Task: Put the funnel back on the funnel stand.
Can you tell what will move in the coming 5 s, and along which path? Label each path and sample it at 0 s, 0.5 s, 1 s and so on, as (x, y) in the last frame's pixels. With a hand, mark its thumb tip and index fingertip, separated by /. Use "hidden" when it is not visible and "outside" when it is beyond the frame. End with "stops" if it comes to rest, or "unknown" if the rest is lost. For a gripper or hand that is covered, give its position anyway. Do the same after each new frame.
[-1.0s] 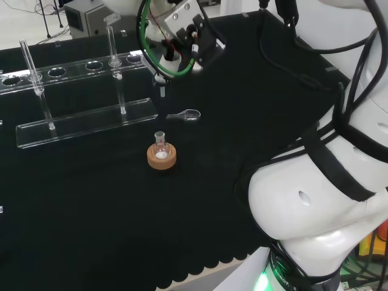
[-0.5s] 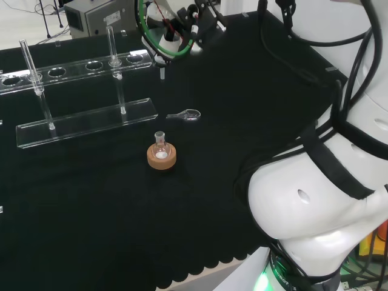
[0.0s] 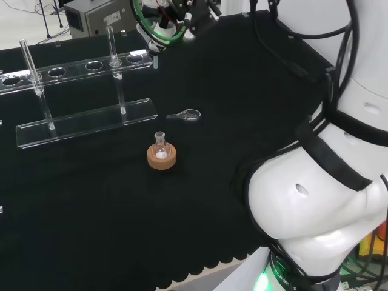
translucent plastic funnel: (154, 41) (144, 34) (139, 30) (136, 29) (135, 33) (135, 36) (133, 40) (134, 43) (134, 53) (134, 56) (134, 56)
robot hand: (152, 53)/(161, 48) (142, 45)/(152, 40) (136, 41)/(146, 36) (132, 41)/(143, 35) (132, 44)/(142, 38) (132, 48)/(142, 41) (130, 52)/(142, 45) (131, 56)/(143, 46) (132, 58)/(148, 47) (132, 56)/(152, 41) (135, 46)/(162, 29)

